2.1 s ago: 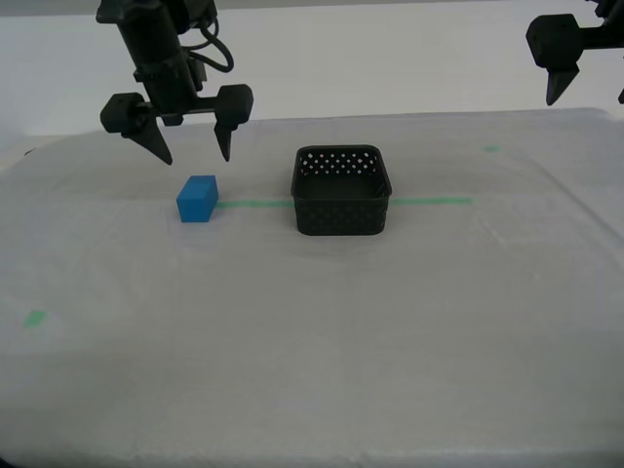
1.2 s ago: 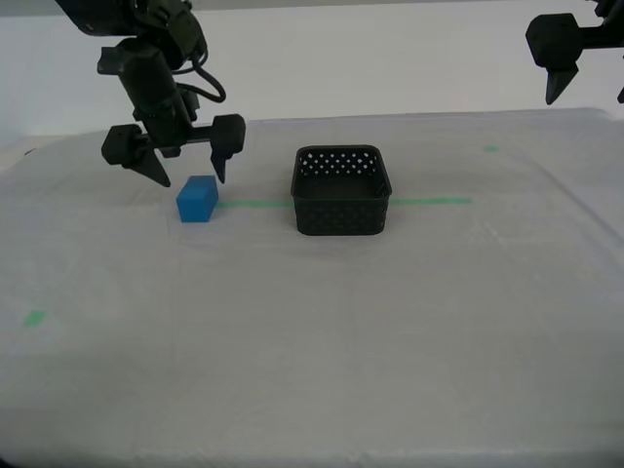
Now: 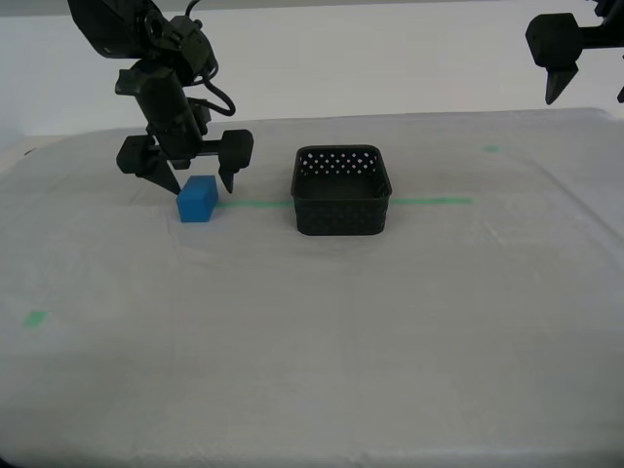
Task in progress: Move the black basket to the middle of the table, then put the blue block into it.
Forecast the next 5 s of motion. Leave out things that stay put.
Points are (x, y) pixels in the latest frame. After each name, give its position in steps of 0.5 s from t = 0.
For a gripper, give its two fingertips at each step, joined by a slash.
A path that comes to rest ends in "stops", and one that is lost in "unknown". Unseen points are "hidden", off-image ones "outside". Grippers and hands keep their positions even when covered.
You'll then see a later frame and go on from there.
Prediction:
blue block: (198, 199) (198, 199) (199, 199) (201, 200) (197, 201) (193, 192) (198, 168) (208, 140) (217, 113) (234, 110) (253, 112)
left gripper: (180, 194)/(231, 193) (182, 195)/(233, 194) (187, 194)/(226, 194) (191, 193)/(219, 194) (188, 194)/(216, 196) (184, 184)/(212, 186) (187, 160)/(216, 161) (194, 133)/(225, 133) (202, 105)/(234, 105) (218, 102)/(252, 102) (237, 104)/(271, 103)

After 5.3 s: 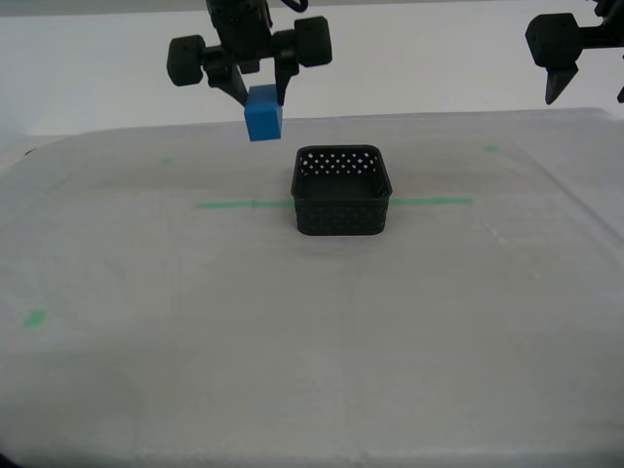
blue block: (263, 113) (297, 130) (330, 147) (337, 154) (337, 158) (336, 170) (335, 184) stops
left gripper: (247, 105)/(281, 104) (281, 123)/(313, 122) (316, 141)/(346, 140) (323, 148)/(353, 147) (322, 152)/(352, 151) (319, 155)/(359, 153) (313, 159)/(370, 155) (310, 157)/(367, 154) (304, 135)/(363, 131) (285, 116)/(345, 112) (245, 103)/(306, 98)

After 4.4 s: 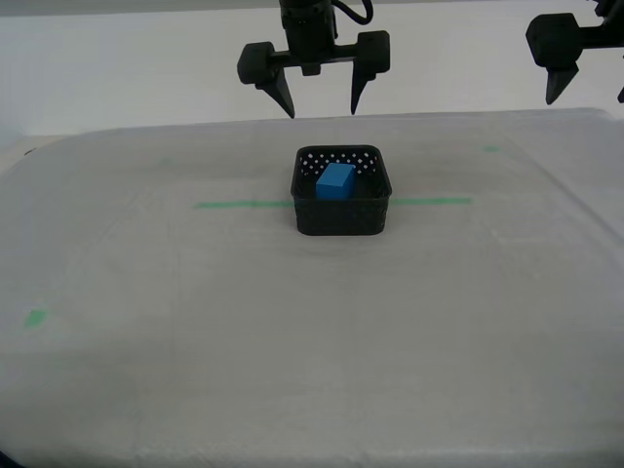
left gripper: (293, 118)/(353, 114) (252, 105)/(313, 101) (196, 95)/(259, 92) (128, 91)/(195, 91) (103, 93)/(171, 93) (104, 89)/(171, 89) (104, 86)/(171, 85) stops

